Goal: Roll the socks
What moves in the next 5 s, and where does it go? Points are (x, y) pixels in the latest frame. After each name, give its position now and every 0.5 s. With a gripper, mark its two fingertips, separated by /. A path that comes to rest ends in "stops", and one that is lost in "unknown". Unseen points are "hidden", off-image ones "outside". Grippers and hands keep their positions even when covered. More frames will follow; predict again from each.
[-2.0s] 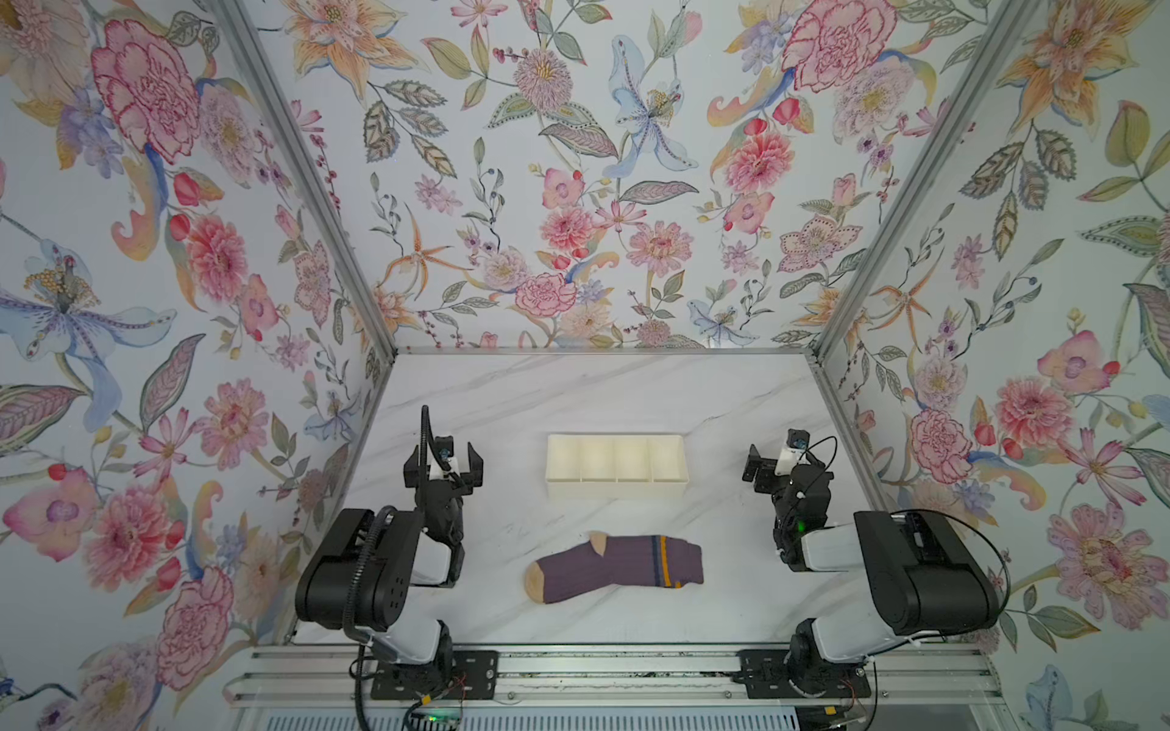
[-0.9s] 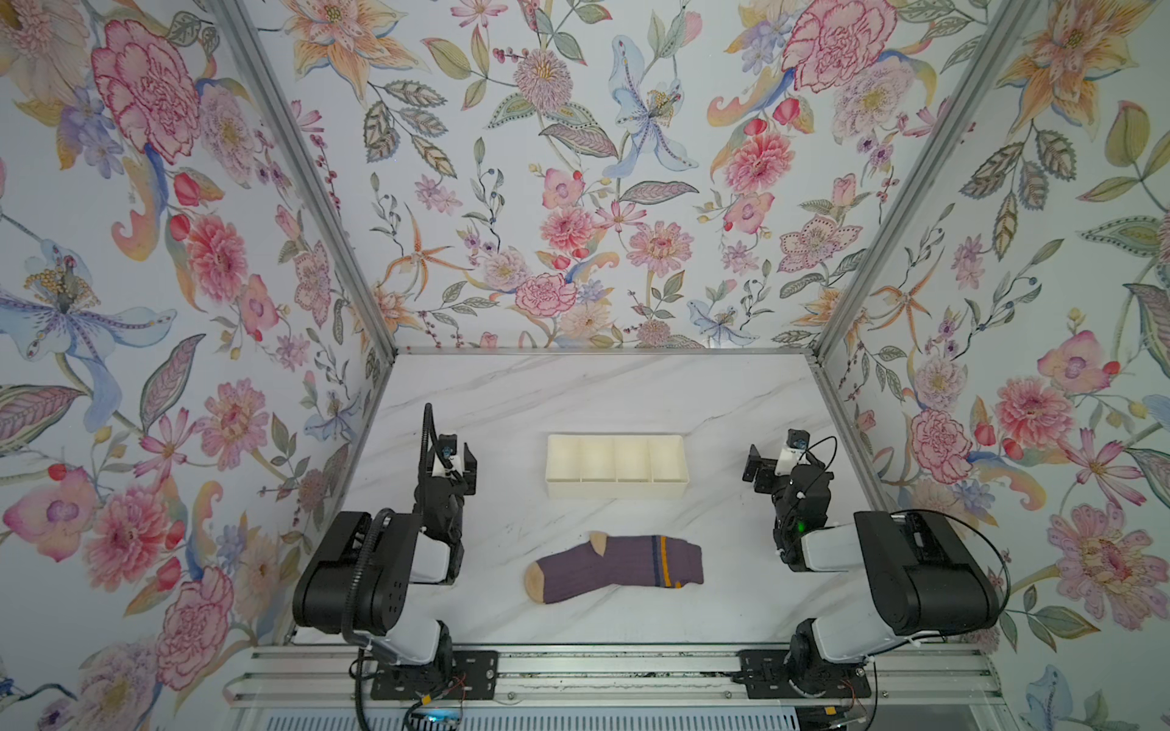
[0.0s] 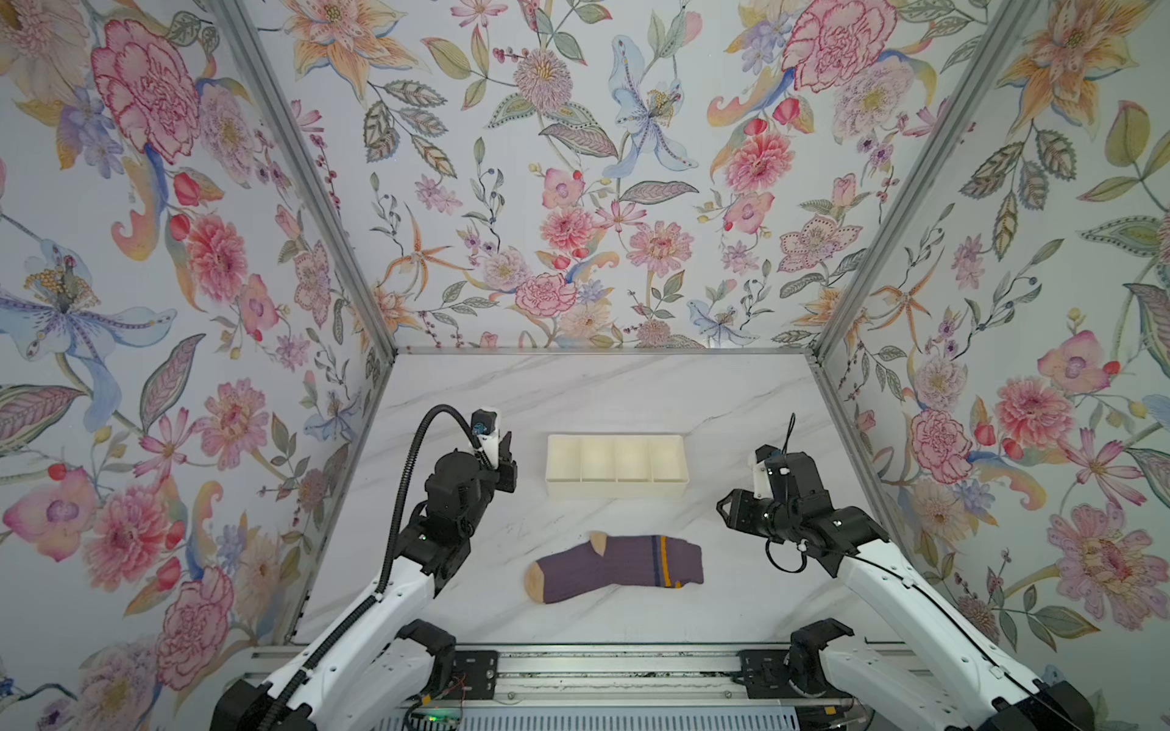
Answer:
robot's left gripper: (499, 432)/(510, 434) (531, 457)/(541, 460) (543, 460)/(550, 463) (544, 461)/(550, 464) (545, 463)/(551, 465) (552, 461)/(556, 463) stops
robot's right gripper: (719, 504)/(736, 509) (705, 564)/(717, 567) (699, 566)/(710, 568) (696, 571)/(706, 573) (698, 568)/(701, 569) (698, 568)/(699, 568) (696, 556)/(696, 556) (679, 548)/(680, 548) (658, 542)/(658, 542) (642, 551)/(642, 551) (637, 563)/(638, 562)

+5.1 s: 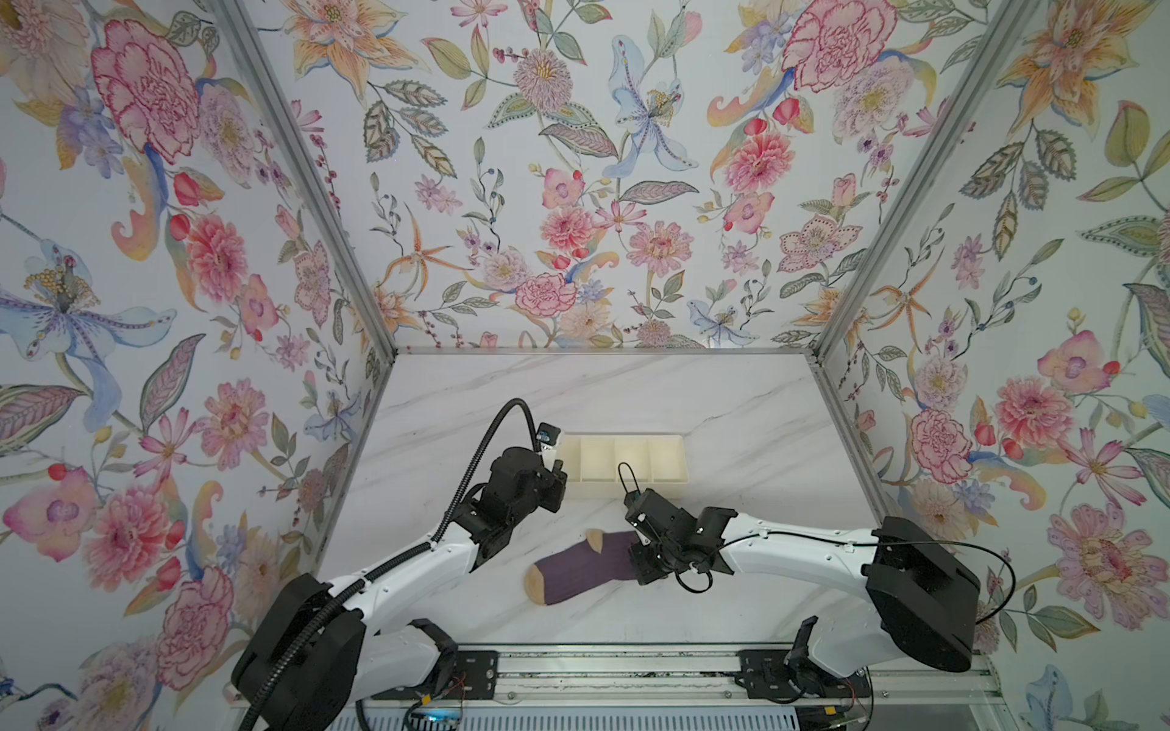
robot's left gripper: (559, 463)/(562, 464) (562, 465)/(565, 467) (567, 469)/(568, 469) (617, 506)/(618, 506) (644, 535)/(645, 535) (641, 552)/(642, 552) (642, 553)/(643, 554) (646, 553)/(647, 554) (646, 545)/(647, 546) stops
robot's right gripper: (637, 563)/(637, 563) (631, 566)/(636, 564) (624, 543)/(637, 538) (660, 541)/(667, 541) (656, 548)/(660, 548) (654, 549)/(658, 549) (656, 555)/(661, 555) (651, 549)/(655, 549) (650, 566)/(653, 566) stops

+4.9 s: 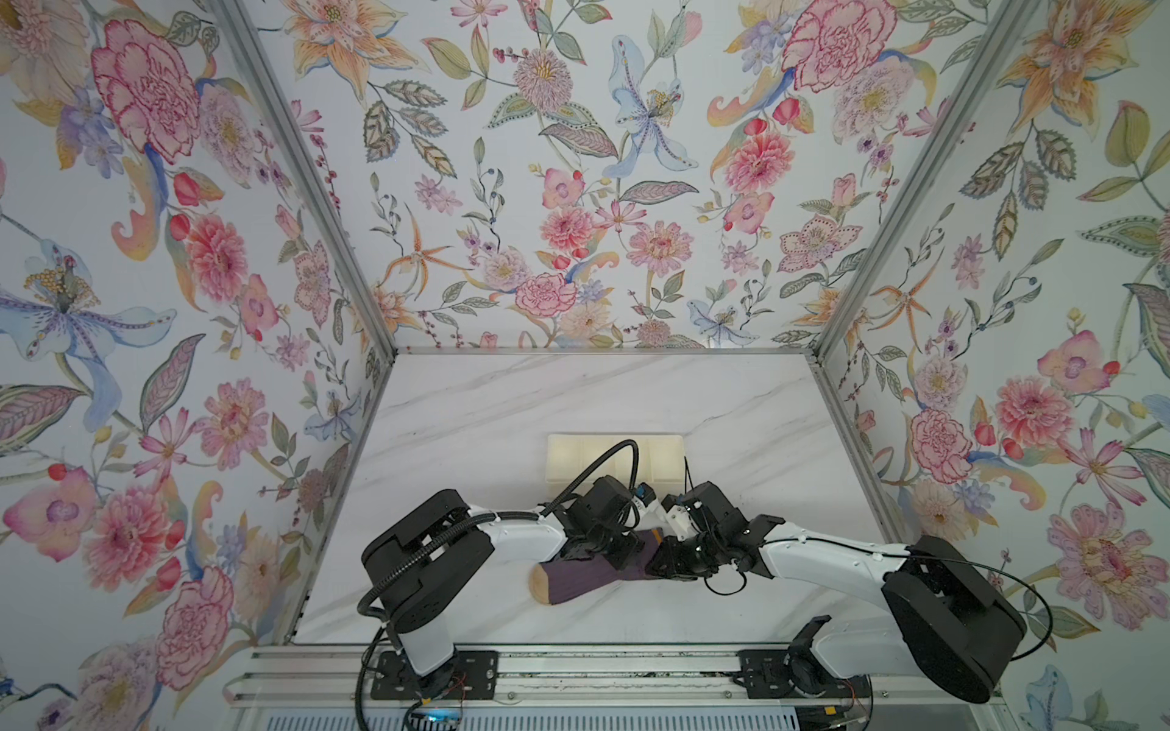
robot's right gripper: (646, 571)/(652, 572) (666, 551)/(678, 553) (668, 559)/(680, 562) (664, 560)/(675, 562) (661, 560)/(672, 562) (658, 557)/(669, 559) (656, 554)/(666, 557) stops

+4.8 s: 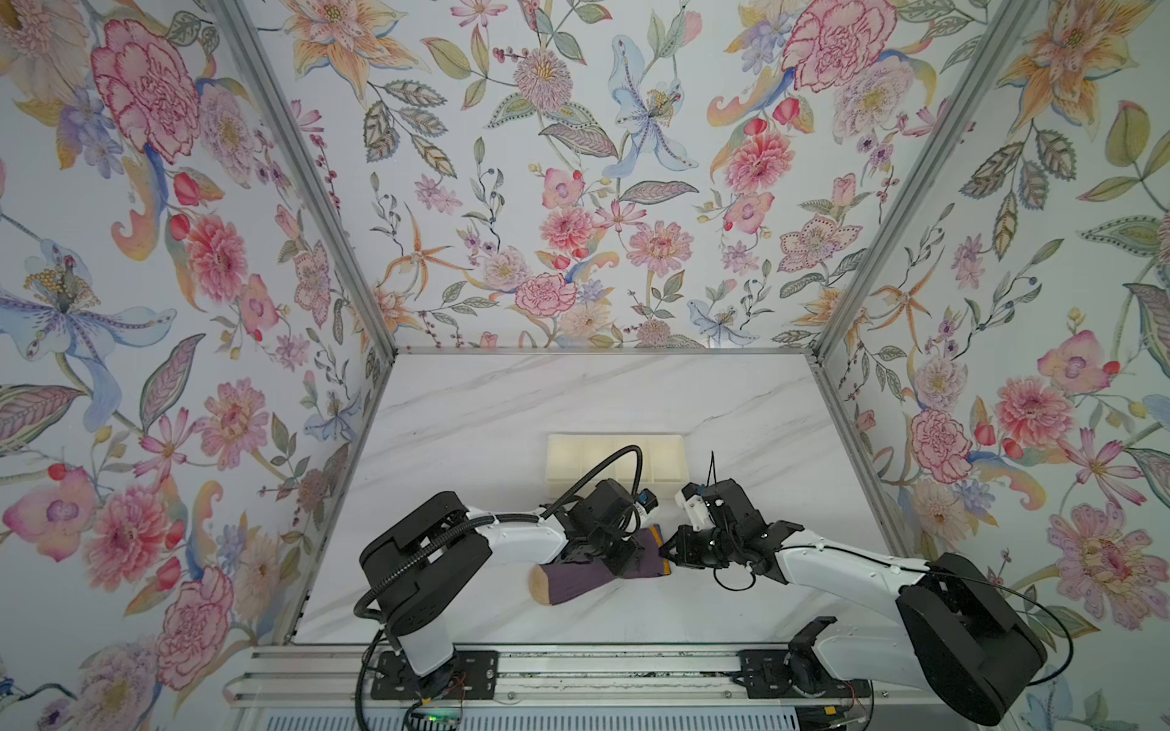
robot's left gripper: (639, 552)/(640, 553) (631, 524)/(631, 524) (601, 525)/(602, 525) (590, 518)/(591, 519) (580, 513)/(581, 513) (579, 514)/(581, 514) (579, 517)/(581, 518) (585, 519)/(586, 520) (611, 527)/(611, 528) (624, 533)/(625, 534) (630, 533)/(631, 534)
robot's right gripper: (660, 553)/(661, 553) (662, 545)/(663, 545) (668, 541)/(669, 540) (660, 541)/(661, 541) (645, 549)/(646, 549) (631, 556)/(636, 553) stops

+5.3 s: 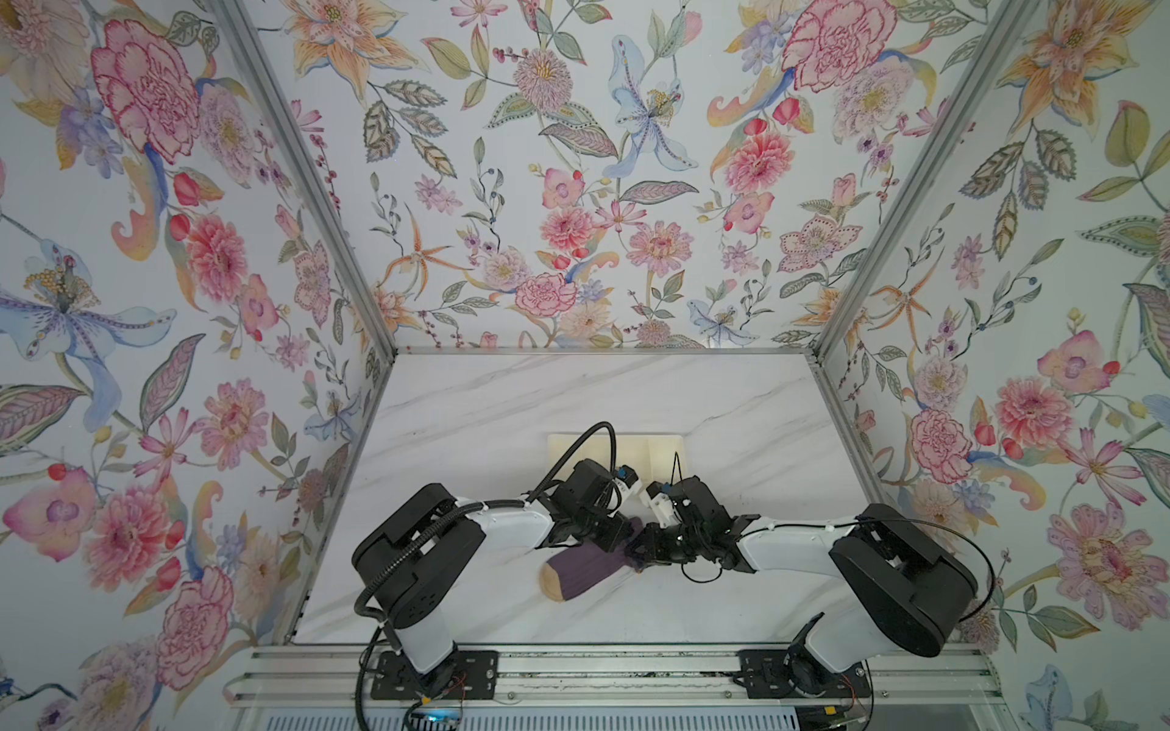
robot's right gripper: (627, 552)/(629, 552) (628, 549)/(631, 550) (643, 532)/(649, 533) (655, 541)/(663, 543) (651, 543)/(658, 545) (644, 547)/(652, 549) (643, 550)/(651, 553) (639, 550)/(648, 554) (639, 549)/(645, 552) (644, 549)/(647, 550) (650, 546)/(652, 547)

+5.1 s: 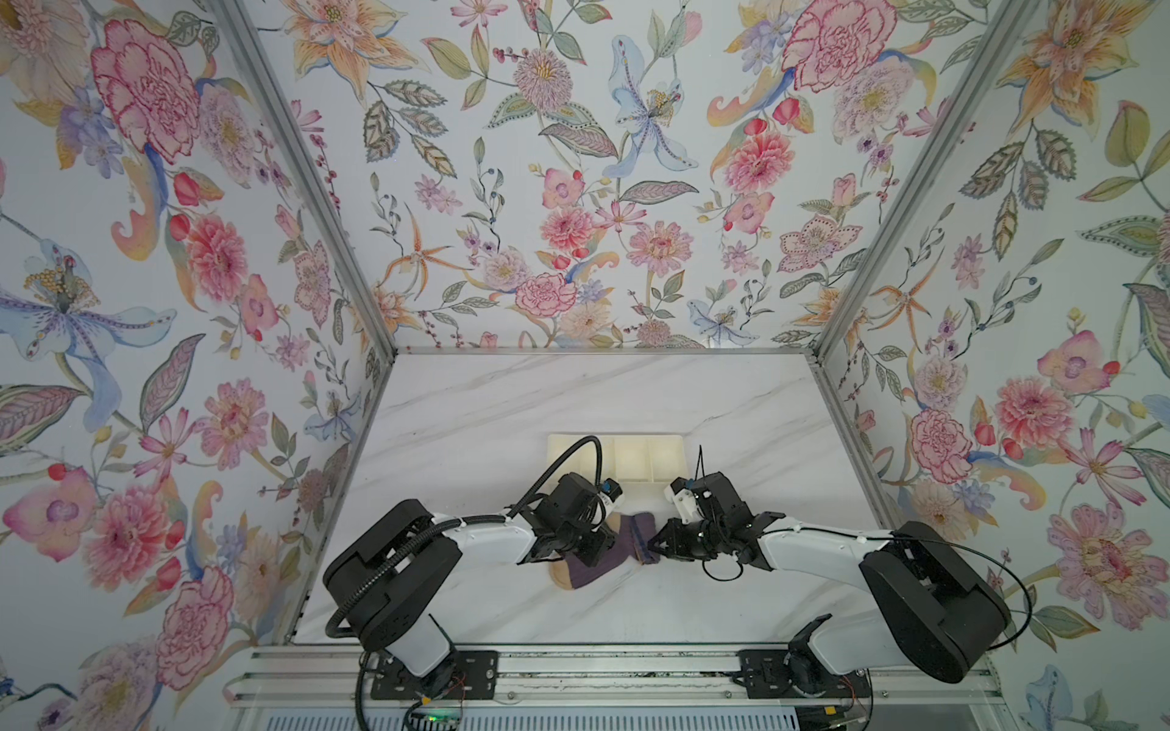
robot's left gripper: (612, 543)/(612, 543) (610, 541)/(610, 541) (615, 544)/(616, 545) (618, 547)/(619, 548) (633, 532)/(634, 532) (643, 527)/(644, 528) (648, 523)/(649, 524) stops
robot's right gripper: (650, 546)/(652, 547) (656, 545)/(659, 546) (671, 538)/(673, 539) (665, 537)/(668, 537) (665, 536)/(668, 535) (664, 535)/(667, 535) (659, 535)/(662, 534) (655, 535)/(663, 534) (670, 521)/(687, 521) (677, 529)/(692, 531) (667, 525)/(681, 525)

